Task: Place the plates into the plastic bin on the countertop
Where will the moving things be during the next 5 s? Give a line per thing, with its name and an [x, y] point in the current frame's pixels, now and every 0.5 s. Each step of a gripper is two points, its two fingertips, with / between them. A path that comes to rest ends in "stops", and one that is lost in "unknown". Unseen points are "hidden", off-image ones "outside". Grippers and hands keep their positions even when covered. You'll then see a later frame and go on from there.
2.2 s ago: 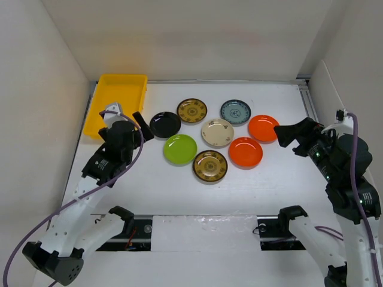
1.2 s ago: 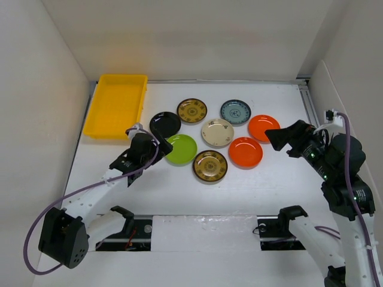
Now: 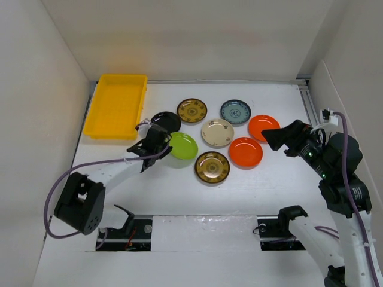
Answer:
green plate: [182, 145] [141, 107] [125, 94] stops
black plate: [165, 124] [165, 124] [165, 124] [165, 124] [165, 124] [166, 124] [170, 120] [173, 116] [167, 107] [141, 91] [124, 91]
yellow patterned plate: [192, 111] [192, 111] [192, 111] [192, 111] [192, 111] [192, 111] [197, 109] [201, 108] stops
robot's left gripper: [168, 147]/[169, 147] [121, 102]/[122, 101] [114, 97]/[117, 92] [114, 99]/[126, 81] [157, 152]/[172, 137] [167, 138]/[174, 124] [168, 135]/[170, 131] [170, 133]/[170, 132] [162, 115]/[163, 114] [116, 93]/[117, 92] [117, 99]/[118, 96]
robot's right gripper: [263, 130]/[279, 134] [257, 130]/[272, 133] [250, 134]/[262, 137] [250, 134]/[262, 136] [245, 136]/[257, 137] [243, 137]/[253, 137] stops

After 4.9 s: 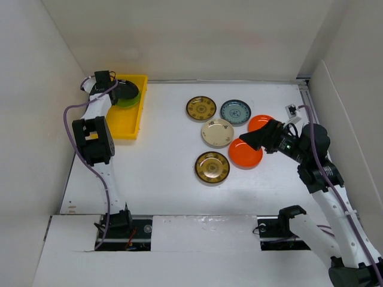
yellow patterned plate: [212, 167] [212, 167] [212, 167] [195, 153] [153, 117] [120, 92] [124, 93] stops
cream plate: [217, 132] [217, 132] [217, 132] [217, 132] [217, 132] [217, 132] [217, 132] [217, 132] [218, 132] [210, 125] [177, 111]
robot's left gripper: [117, 97]/[117, 96] [116, 98]/[124, 80] [179, 156]/[195, 150] [198, 165]/[203, 164] [173, 145]/[174, 145] [107, 100]/[108, 99] [108, 104]/[116, 88] [174, 116]/[190, 106] [200, 134]/[213, 129] [204, 133]/[205, 132] [123, 89]/[124, 88]

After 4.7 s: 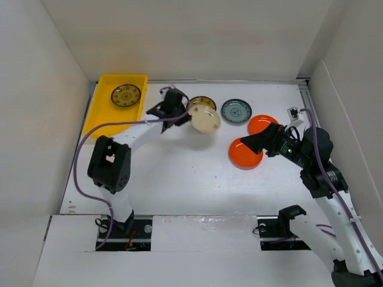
cream plate: [204, 119] [156, 104] [126, 95] stops
yellow patterned plate: [201, 108] [201, 108] [201, 108] [201, 108] [202, 108] [193, 106] [134, 88] [120, 93] [123, 93] stops
robot's left gripper: [188, 118]/[189, 117] [109, 94]/[110, 93] [109, 103]/[118, 85] [178, 117]/[192, 106] [189, 118]/[198, 110] [189, 113]/[189, 112] [119, 92]/[119, 91] [109, 103]/[112, 96] [139, 86]/[151, 71] [212, 119]/[227, 113] [219, 112]/[229, 107]
robot's right gripper: [242, 138]/[254, 139] [241, 138]/[253, 139] [240, 139]/[252, 140] [240, 136]/[253, 138] [242, 137]/[254, 138] [243, 137]/[256, 138] [242, 137]/[255, 138] [242, 138]/[255, 139] [242, 137]/[255, 139] [248, 139]/[262, 142] [252, 144]/[265, 146]

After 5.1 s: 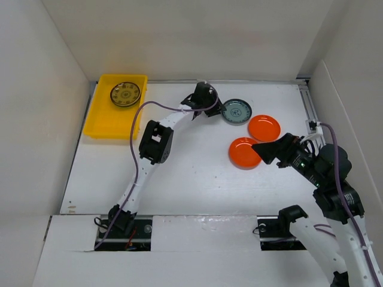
blue patterned plate: [236, 111] [236, 112] [161, 76] [117, 86] [124, 92] stops
orange plate: [245, 152] [245, 152] [245, 152] [245, 152] [245, 152] [245, 152] [245, 152] [245, 152] [246, 151] [211, 133] [158, 107]
robot's left gripper: [221, 112]/[226, 110] [222, 112]/[223, 112] [127, 71]/[128, 70] [107, 96]/[107, 95] [103, 95]/[113, 79] [201, 120]/[219, 116] [220, 151]/[238, 152] [228, 148]/[239, 147] [232, 146]/[232, 146] [175, 108]/[175, 107] [116, 87]/[116, 86]
robot's right gripper: [253, 144]/[266, 145] [254, 147]/[267, 147] [253, 146]/[266, 146] [250, 144]/[263, 144] [251, 144]/[264, 144] [259, 137]/[273, 138] [264, 139]/[278, 140] [264, 139]/[277, 141] [258, 135]/[269, 141] [255, 134]/[267, 141] [250, 134]/[263, 141]

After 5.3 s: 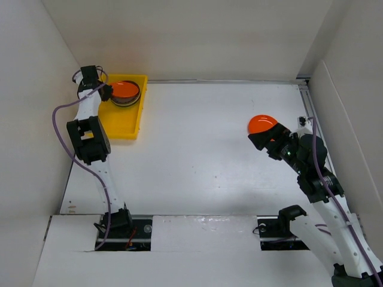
orange plate: [264, 128] [264, 128] [264, 128] [264, 124] [244, 122] [219, 126] [195, 112] [152, 93] [128, 88] [124, 90] [124, 91]
robot's left gripper: [111, 95]/[112, 92] [116, 85]/[127, 68] [170, 119]/[188, 111] [170, 135]/[188, 128] [182, 133]/[199, 128] [194, 129]/[208, 124] [200, 121]/[201, 121] [127, 87]/[127, 86] [113, 94]/[113, 93] [106, 94]/[114, 77] [90, 74]/[102, 55]
robot's right gripper: [250, 135]/[263, 142] [260, 133]/[270, 148] [273, 133]/[279, 149] [276, 132]/[276, 134] [259, 128]/[259, 128] [235, 131]/[235, 131] [227, 128]/[234, 135] [228, 143]/[239, 152] [227, 148]/[238, 155] [228, 151]/[240, 157] [236, 142]/[250, 144]

